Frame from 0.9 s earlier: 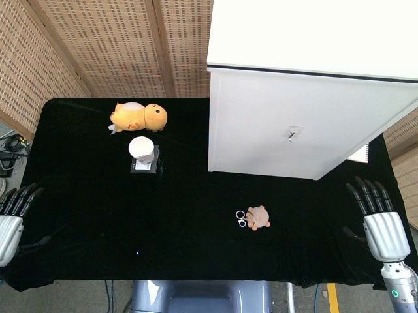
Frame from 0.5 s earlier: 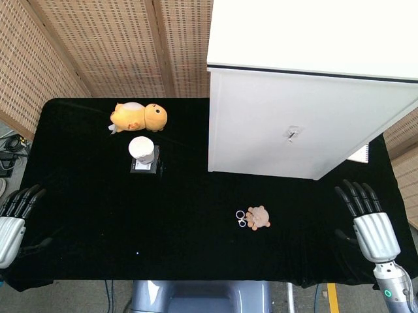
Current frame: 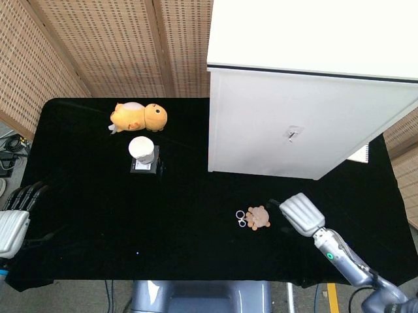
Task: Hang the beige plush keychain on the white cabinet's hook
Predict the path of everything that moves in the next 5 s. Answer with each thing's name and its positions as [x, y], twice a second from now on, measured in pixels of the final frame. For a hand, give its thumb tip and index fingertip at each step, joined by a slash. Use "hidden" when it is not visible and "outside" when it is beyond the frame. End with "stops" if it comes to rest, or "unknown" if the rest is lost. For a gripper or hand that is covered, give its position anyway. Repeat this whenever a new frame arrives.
beige plush keychain: [255, 218] [255, 218] [255, 218] [255, 218] [255, 218] [255, 218] [255, 218] [255, 218] [251, 218] [241, 213] [239, 195]
left robot hand: [54, 234]/[48, 186] [54, 232]/[49, 185] [56, 232]/[51, 184] [57, 232]/[52, 185] [57, 232]/[52, 185] [57, 232]/[52, 185] [57, 232]/[53, 185] [57, 233]/[53, 186] [58, 234]/[55, 187] [60, 237]/[57, 189] [61, 238]/[59, 190]
right robot hand: [281, 229]/[268, 204] [254, 218]/[246, 202] [239, 213]/[233, 203] [239, 215]/[234, 206] [238, 216]/[233, 208] [238, 217]/[234, 209] [238, 217]/[235, 211] [238, 217]/[235, 212] [233, 211]/[230, 205] [234, 202]/[230, 196] [245, 187]/[241, 180]

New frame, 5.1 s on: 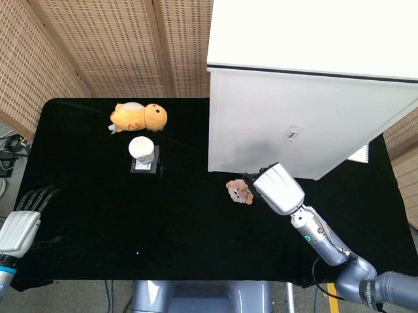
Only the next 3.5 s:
beige plush keychain: [240, 191] [270, 168] [283, 157] [286, 159] [286, 156] [287, 156] [279, 156] [280, 156]
right robot hand: [248, 184]/[244, 176] [280, 158]/[278, 147] [288, 150]/[285, 140] [288, 146]/[285, 136] [288, 142]/[284, 132] [289, 142]/[285, 132] [291, 143]/[289, 132] [316, 175]/[312, 158]

